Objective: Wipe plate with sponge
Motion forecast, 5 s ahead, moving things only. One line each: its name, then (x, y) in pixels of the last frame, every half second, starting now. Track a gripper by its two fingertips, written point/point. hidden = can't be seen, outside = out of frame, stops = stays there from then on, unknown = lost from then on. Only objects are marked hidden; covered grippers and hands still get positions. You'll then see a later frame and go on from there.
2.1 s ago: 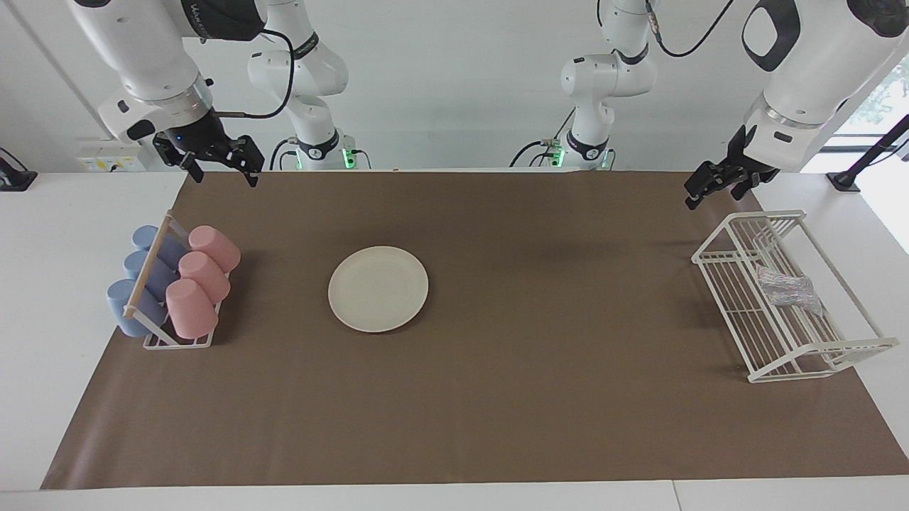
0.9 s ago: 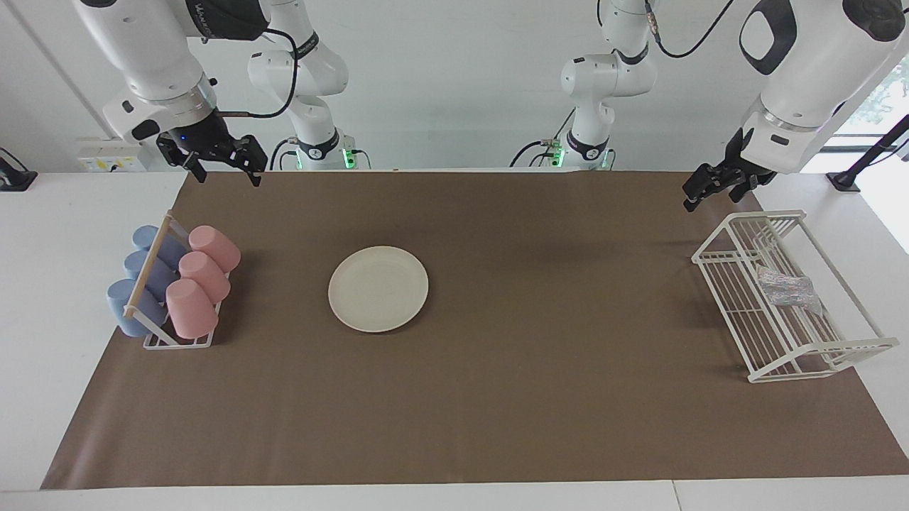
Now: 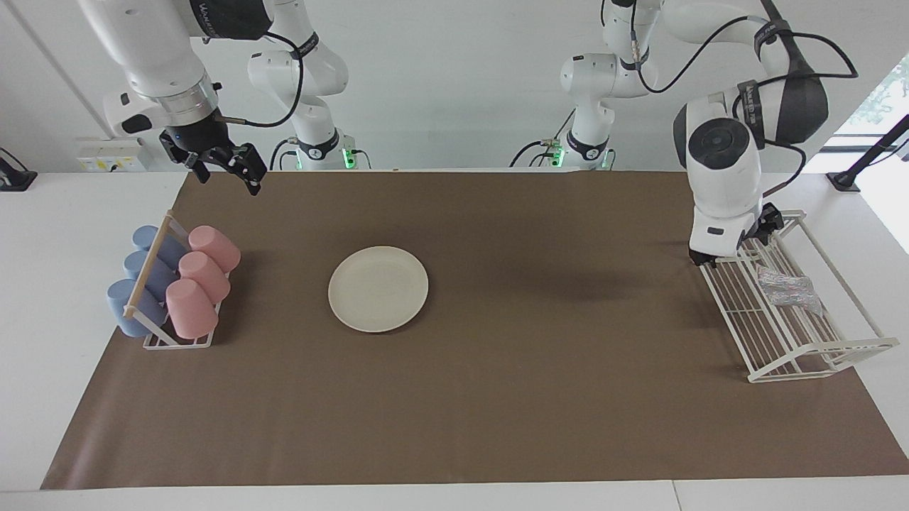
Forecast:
silver mesh sponge: (788, 290) (788, 290) (788, 290) (793, 290) (791, 290) (744, 277) (675, 258) (614, 245) (553, 220) (516, 205) (496, 202)
robot's left gripper: (725, 283)/(771, 261) (738, 292)/(782, 269) (750, 292)/(786, 272) (770, 285)/(771, 285) (774, 285)/(775, 284) (744, 259)/(745, 258) (688, 245)/(689, 244) (632, 231)/(632, 231) (564, 205)/(564, 205) (525, 186)/(525, 186) (517, 183)/(517, 184)
robot's right gripper: (215, 177)/(257, 195) (267, 168)/(288, 199) (335, 155)/(347, 188) (342, 165)/(354, 196) (358, 161)/(370, 191) (403, 186)/(412, 215) (439, 196)/(448, 227) (429, 183)/(439, 216) (436, 182)/(451, 220) (451, 187)/(467, 224) (478, 179)/(493, 215)

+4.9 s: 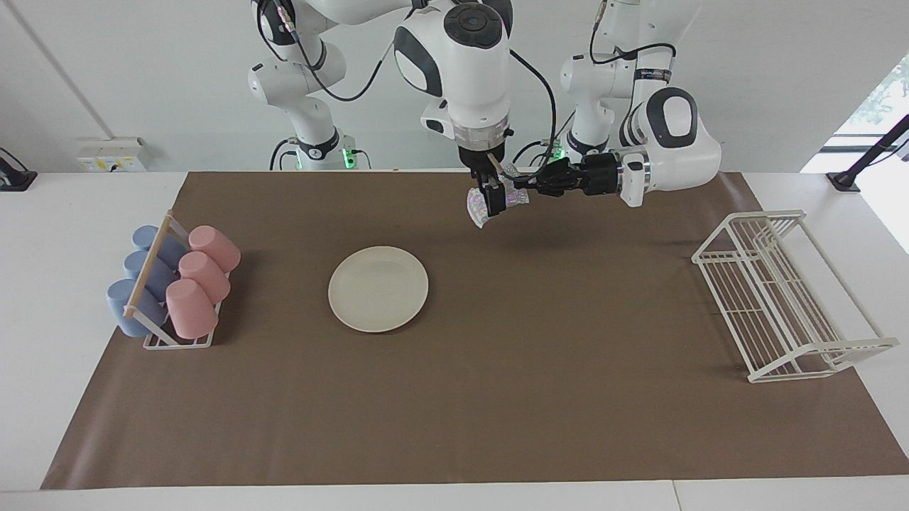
silver mesh sponge: (496, 202) (497, 203) (496, 202) (496, 201) (487, 204) (439, 225) (413, 259) (399, 267) (398, 265) (377, 273) (380, 277)
robot's left gripper: (517, 183)/(517, 184) (518, 184)/(518, 184) (518, 184)/(518, 185) (518, 184)/(518, 185) (518, 183)/(517, 186) (529, 180)/(525, 197) (532, 196)/(535, 212) (557, 217)/(567, 229) (576, 231)/(595, 241) (580, 236)/(601, 243) (581, 238)/(602, 245)
robot's right gripper: (478, 179)/(493, 214) (483, 194)/(497, 228) (486, 188)/(499, 218) (490, 198)/(495, 209) (490, 203)/(491, 207) (431, 228)/(434, 231) (411, 264)/(414, 267) (395, 272)/(396, 275) (390, 271)/(391, 274) (368, 280)/(370, 282) (365, 286)/(367, 289)

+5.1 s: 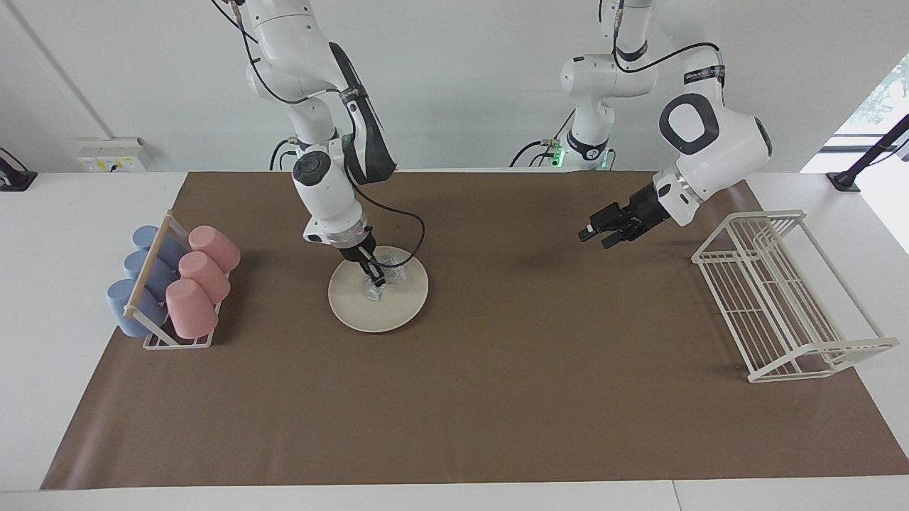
silver mesh sponge: (382, 278) (394, 277) (375, 288) (365, 292) (387, 280) (414, 267) (437, 249) (464, 230) (494, 211) stops
robot's left gripper: (582, 239)/(603, 246) (583, 239)/(604, 246) (583, 240)/(604, 247) (585, 242)/(606, 249) (586, 243)/(607, 249) (587, 244)/(608, 251) (585, 245)/(605, 250) (552, 220)/(563, 230) (519, 198)/(529, 214) (512, 194)/(521, 210) (513, 203)/(514, 204)
robot's right gripper: (380, 282)/(382, 284) (391, 281)/(392, 283) (372, 293)/(375, 295) (359, 298)/(361, 300) (380, 287)/(382, 289) (404, 275)/(405, 277) (431, 257)/(432, 260) (476, 223)/(477, 226) (492, 212)/(494, 215) stops

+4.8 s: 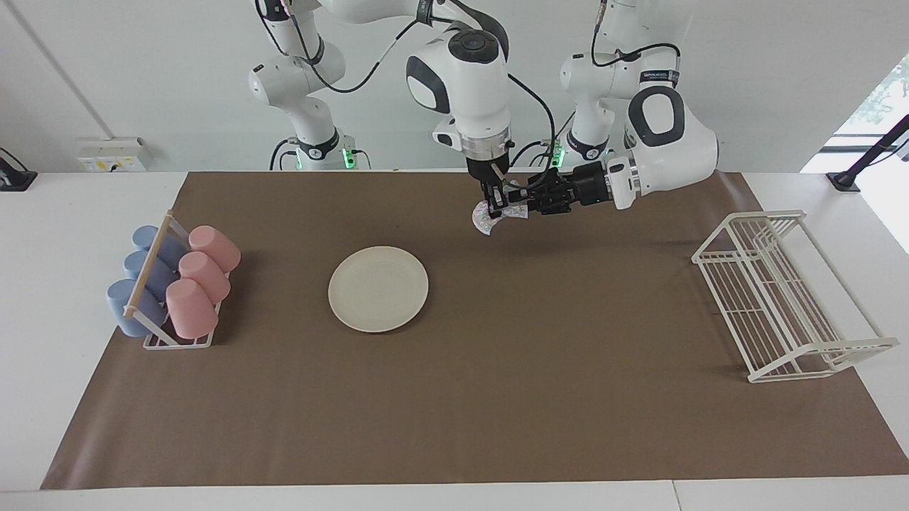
silver mesh sponge: (497, 212) (497, 212) (507, 213) (526, 221) (617, 239) (718, 243) (778, 245) (796, 264) (789, 274) (784, 278) (782, 280)
robot's left gripper: (512, 201)/(515, 207) (514, 203)/(514, 204) (523, 208)/(524, 209) (567, 225)/(568, 226) (621, 241)/(623, 241) (713, 229)/(716, 228) (772, 231)/(775, 230) (780, 260)/(783, 258) (774, 275)/(776, 274) (767, 277)/(769, 276) (759, 289)/(778, 277)
robot's right gripper: (494, 214)/(496, 217) (494, 214)/(495, 218) (461, 209)/(479, 232) (366, 196)/(404, 213) (313, 195)/(359, 197) (266, 204)/(314, 198) (241, 204)/(288, 199) (217, 204)/(267, 199) (203, 201)/(254, 197) (192, 200)/(241, 197) (194, 199)/(243, 198)

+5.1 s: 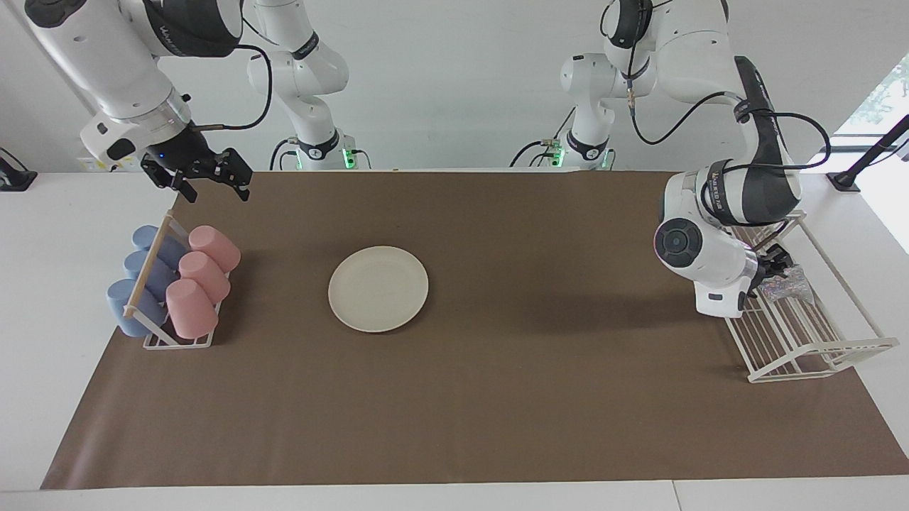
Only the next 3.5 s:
robot's left gripper: (754, 293)/(782, 273) (737, 297)/(777, 268) (728, 273)/(764, 243) (741, 207)/(780, 191) (724, 198)/(764, 185) (696, 189)/(737, 184) (695, 176)/(735, 171) (700, 183)/(742, 176)

